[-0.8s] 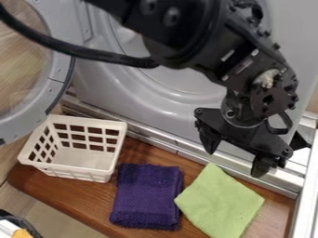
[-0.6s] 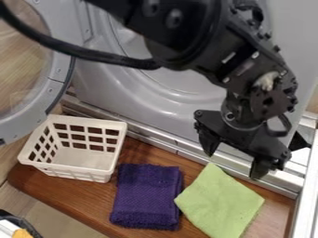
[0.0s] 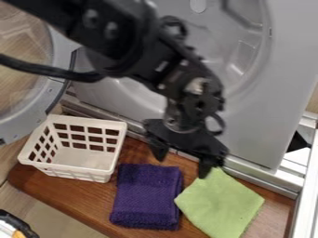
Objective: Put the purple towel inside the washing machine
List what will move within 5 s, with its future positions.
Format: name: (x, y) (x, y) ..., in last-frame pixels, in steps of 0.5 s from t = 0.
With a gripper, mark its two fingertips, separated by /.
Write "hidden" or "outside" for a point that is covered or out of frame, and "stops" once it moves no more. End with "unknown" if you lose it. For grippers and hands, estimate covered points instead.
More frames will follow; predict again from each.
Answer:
purple towel: (147, 197) (147, 197) (147, 197) (147, 197) (142, 199) (137, 200) (161, 176) (176, 142) (187, 104) (187, 81) (189, 74)
black robot gripper: (160, 160)/(202, 178) (146, 174)/(184, 186) (140, 189)/(173, 198) (150, 191)/(173, 198) (153, 193)/(167, 198) (150, 190)/(158, 193) (167, 164)/(176, 166) (180, 129)/(189, 131) (190, 91)/(199, 93) (189, 67)/(198, 68) (195, 65)/(204, 66)

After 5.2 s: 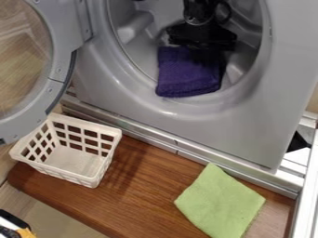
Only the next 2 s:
black robot gripper: (198, 64)/(207, 65) (193, 69)/(214, 71) (185, 69)/(220, 75) (172, 78)/(214, 85) (161, 102)/(206, 109)

